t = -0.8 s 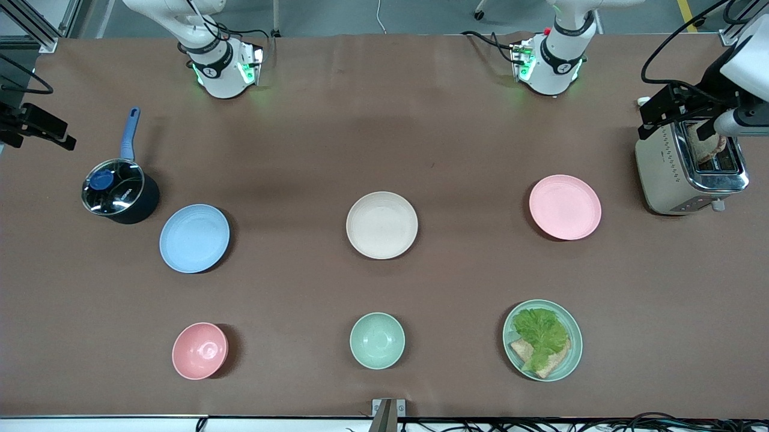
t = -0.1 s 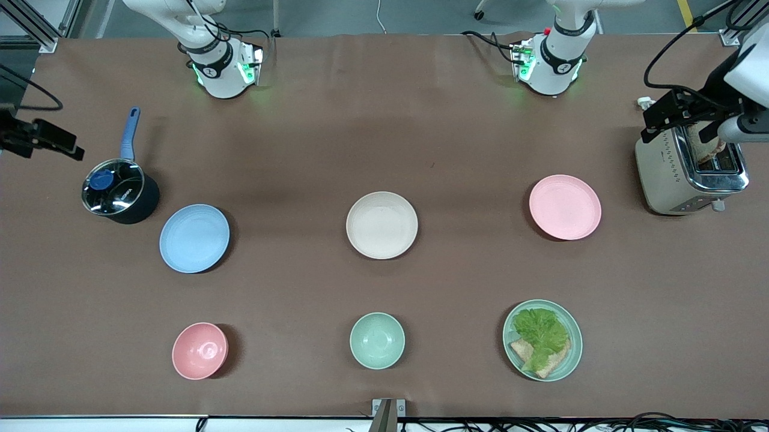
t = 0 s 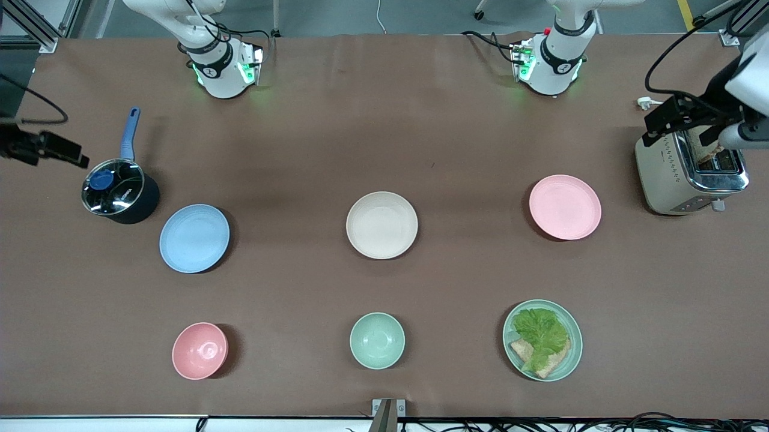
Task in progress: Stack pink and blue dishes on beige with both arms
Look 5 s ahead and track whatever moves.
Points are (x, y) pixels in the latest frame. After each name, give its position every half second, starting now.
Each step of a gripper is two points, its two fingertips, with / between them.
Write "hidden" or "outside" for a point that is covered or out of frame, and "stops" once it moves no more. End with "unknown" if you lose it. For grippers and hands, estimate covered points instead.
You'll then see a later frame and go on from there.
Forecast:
pink plate: (565, 206) (565, 206) (565, 206) (565, 206) (540, 203) (511, 199) (481, 195) (409, 202) (383, 213) (380, 220) (382, 221)
blue plate: (195, 238) (195, 238) (195, 238) (195, 238) (187, 237) (179, 236) (170, 235) (187, 234) (230, 233) (276, 228) (318, 216)
robot's left gripper: (646, 144)/(699, 143) (635, 200)/(678, 202) (601, 219)/(633, 227) (587, 214)/(608, 219) (584, 214)/(594, 217) (598, 213)/(600, 214) (525, 201)/(527, 202) (432, 203)/(434, 204) (417, 215)/(419, 216) (402, 216)/(413, 216) (413, 234)/(445, 234)
robot's right gripper: (41, 163)/(86, 166) (88, 217)/(121, 220) (124, 234)/(151, 233) (149, 236)/(168, 233) (164, 235)/(174, 233) (170, 235)/(171, 235) (145, 232)/(146, 232) (143, 226)/(144, 226) (195, 222)/(196, 222) (237, 220)/(238, 220) (279, 208)/(280, 208)

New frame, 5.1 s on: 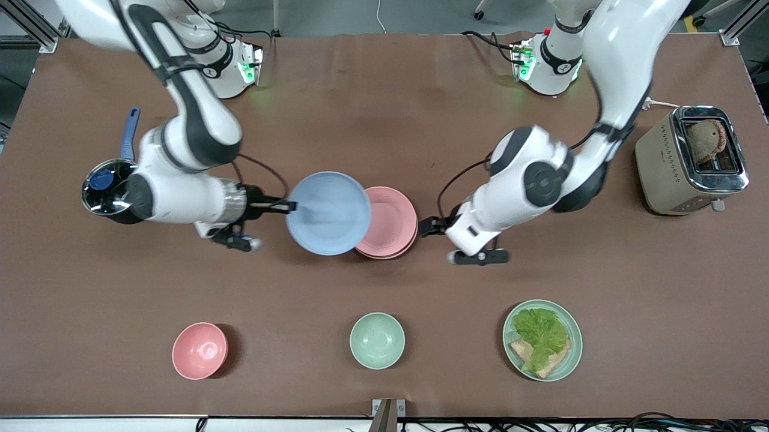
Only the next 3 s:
blue plate: (328, 212) (372, 210) (378, 216) stops
robot's left gripper: (426, 234)/(460, 233) (552, 213)/(595, 213) (643, 151)/(695, 153) (659, 135)/(713, 136) (663, 141)/(716, 141) (663, 141)/(716, 140) (656, 138)/(709, 137)
robot's right gripper: (296, 205)/(297, 205) (340, 202)/(342, 202) (344, 205)/(346, 206) (342, 206)/(352, 208) (270, 203)/(302, 205) (109, 195)/(149, 203) (20, 150)/(67, 158)

